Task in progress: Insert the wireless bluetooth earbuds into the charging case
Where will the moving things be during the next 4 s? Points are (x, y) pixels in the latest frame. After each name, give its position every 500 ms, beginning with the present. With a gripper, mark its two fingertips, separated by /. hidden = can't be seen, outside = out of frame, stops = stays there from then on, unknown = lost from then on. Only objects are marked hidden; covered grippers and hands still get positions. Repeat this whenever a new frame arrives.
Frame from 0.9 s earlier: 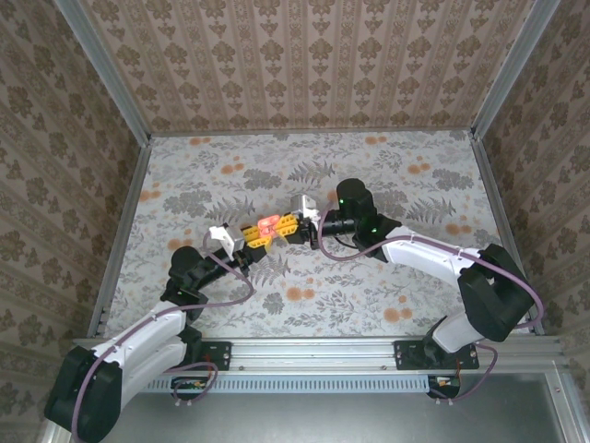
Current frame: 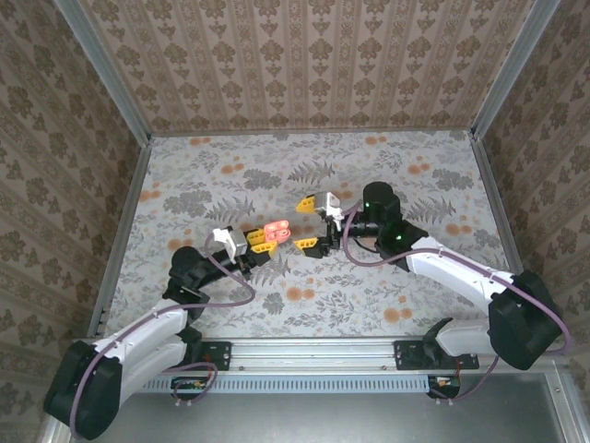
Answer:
pink earbud charging case: (277, 232) (281, 234) (286, 238) (303, 237) (313, 234) (314, 239) stops
robot's left gripper: (273, 236)/(276, 241) (277, 238)/(279, 243) (278, 238)/(280, 243) (299, 236)/(302, 238) (311, 236)/(314, 236) (312, 242)/(316, 241) (287, 240)/(301, 236) (200, 209)/(233, 205) (173, 228)/(206, 226)
robot's right gripper: (294, 241)/(296, 211) (283, 248)/(281, 223) (302, 256)/(299, 233) (326, 226)/(341, 213) (346, 223)/(364, 220) (349, 226)/(368, 223) (353, 223)/(375, 221) (388, 216)/(420, 217) (405, 218)/(437, 220)

